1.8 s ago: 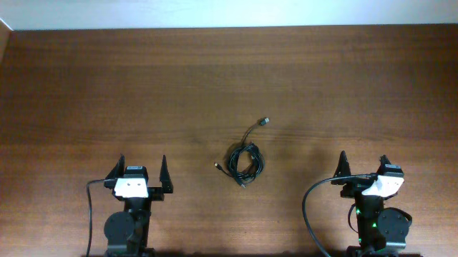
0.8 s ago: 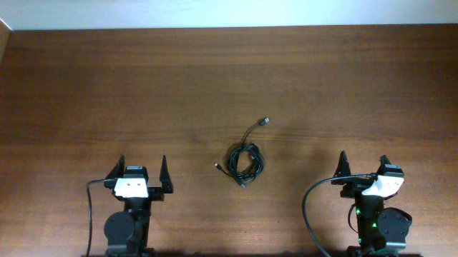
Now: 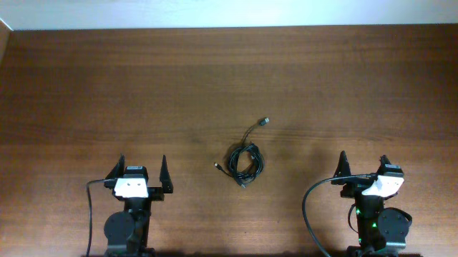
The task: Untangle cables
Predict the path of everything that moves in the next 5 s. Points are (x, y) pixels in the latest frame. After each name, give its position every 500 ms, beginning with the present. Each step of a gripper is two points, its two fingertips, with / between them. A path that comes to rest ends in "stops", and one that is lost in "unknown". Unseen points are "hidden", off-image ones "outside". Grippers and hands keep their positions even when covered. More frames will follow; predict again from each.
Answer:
robot's left gripper: (125, 156)/(164, 156) (125, 156)/(164, 156) (125, 156)/(164, 156) (125, 156)/(164, 156) (125, 156)/(164, 156) (139, 149)/(177, 157) (147, 144)/(183, 153) (205, 133)/(235, 147) (229, 145)/(244, 159) (230, 150)/(231, 150) (208, 169)/(237, 154)

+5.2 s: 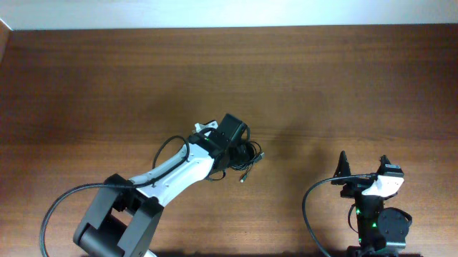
tangled black cable bundle: (243, 156) (243, 156) (240, 147) (237, 138) (234, 129) (240, 154) (243, 158) (250, 156) (258, 153) (261, 149) (257, 148)
robot's left gripper: (210, 166)/(239, 152) (205, 155)/(239, 156) (222, 127)/(245, 144) (225, 116)/(226, 117) (221, 128)/(222, 128) (236, 141)/(241, 146) (219, 173)/(232, 164) (231, 160)/(233, 159) (234, 160)/(243, 155) (248, 140)/(248, 140) (269, 150)/(269, 150)
robot's right gripper: (343, 153)/(380, 157) (343, 153)/(380, 157) (343, 153)/(380, 157) (343, 153)/(380, 157) (295, 190)/(300, 181) (292, 175)/(298, 176) (309, 158)/(330, 163) (307, 168)/(329, 176) (307, 169)/(329, 177) (297, 170)/(305, 171) (283, 167)/(284, 167)

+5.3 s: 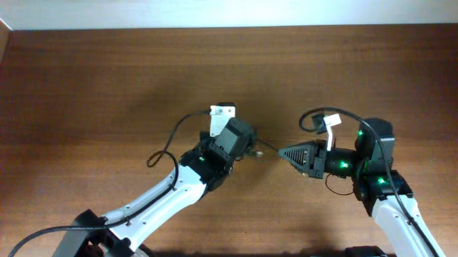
tangled black cable bundle: (254, 148) (270, 145) (266, 143) (271, 138) (278, 133) (282, 128) (270, 132) (275, 136) (279, 139) (279, 140) (287, 142)
robot's left gripper: (227, 129)/(227, 129) (252, 141)/(252, 141) (241, 134)/(241, 134) (285, 115)/(285, 115) (259, 126)/(259, 126) (269, 135)/(269, 135) (265, 131)/(265, 131) (294, 137)/(294, 137) (266, 130)/(267, 129) (266, 132)/(266, 132) (268, 135)/(268, 135)
robot's right gripper: (278, 153)/(278, 153) (273, 169)/(286, 170) (276, 171)/(276, 171) (294, 155)/(310, 162) (290, 164)/(299, 165) (281, 157)/(288, 155) (278, 153)/(278, 153) (287, 145)/(296, 145) (295, 162)/(311, 165) (282, 158)/(285, 160) (293, 154)/(293, 154)

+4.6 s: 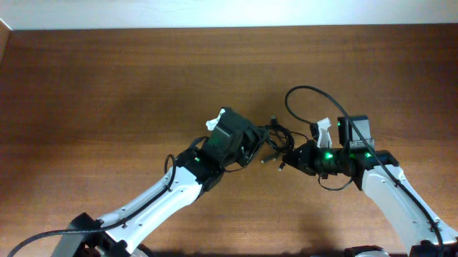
tangled black cable bundle: (279, 140) (289, 142) (288, 141) (264, 158) (253, 158) (241, 153) (234, 153) (236, 155) (238, 157) stops
robot's left gripper: (266, 132)/(266, 132) (280, 136)/(281, 136) (294, 140)/(294, 140) (231, 160)/(231, 160) (231, 159)/(231, 159) (210, 160)/(210, 136) (218, 155)/(240, 133) (216, 162)/(230, 162) (231, 166)/(239, 169) (229, 164)/(243, 168) (224, 167)/(232, 168)
robot's right gripper: (283, 159)/(284, 159) (292, 152)/(292, 152) (293, 147)/(294, 147) (287, 169)/(304, 176) (245, 189)/(259, 194) (267, 199)/(267, 199) (287, 214)/(302, 215) (276, 188)/(306, 197) stops

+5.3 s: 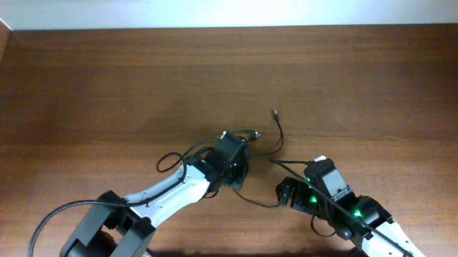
tangled black cable bundle: (242, 158) (243, 157) (244, 156) (254, 161) (255, 166) (263, 169) (269, 164) (281, 157) (283, 146) (277, 142) (246, 132)
robot's left gripper: (232, 172)/(237, 173) (235, 173)/(242, 175) (244, 167)/(244, 167) (248, 175)/(248, 175) (223, 147)/(223, 147) (246, 165)/(246, 165) (264, 171)/(264, 171) (231, 127)/(231, 127) (276, 170)/(276, 170) (263, 136)/(272, 145) (181, 119)/(181, 119)
robot's right gripper: (277, 189)/(307, 199) (277, 189)/(307, 199) (270, 185)/(289, 191) (253, 175)/(258, 177) (273, 171)/(279, 174) (267, 173)/(280, 160) (276, 164)/(289, 161) (279, 172)/(279, 172) (316, 130)/(316, 130) (282, 140)/(282, 139) (296, 159)/(297, 159)

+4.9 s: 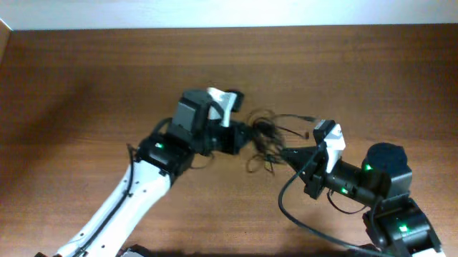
tangled black cable bundle: (268, 138) (211, 122) (221, 134) (198, 136) stops
robot's left gripper: (251, 132)/(251, 132) (201, 128)/(201, 128) (228, 142)/(228, 142) (201, 147)/(201, 147) (200, 146)/(200, 146) (204, 148)/(204, 148) (210, 150)/(210, 150) (216, 150)/(216, 150) (184, 141)/(217, 139) (178, 163)/(202, 139) (193, 142)/(193, 142)
robot's right gripper: (283, 152)/(283, 152) (270, 165)/(288, 157) (251, 161)/(251, 161) (276, 167)/(300, 154) (277, 163)/(305, 158) (298, 168)/(330, 150) (298, 168)/(330, 150) (298, 166)/(330, 149) (275, 155)/(298, 151) (271, 174)/(279, 175) (272, 183)/(283, 184)

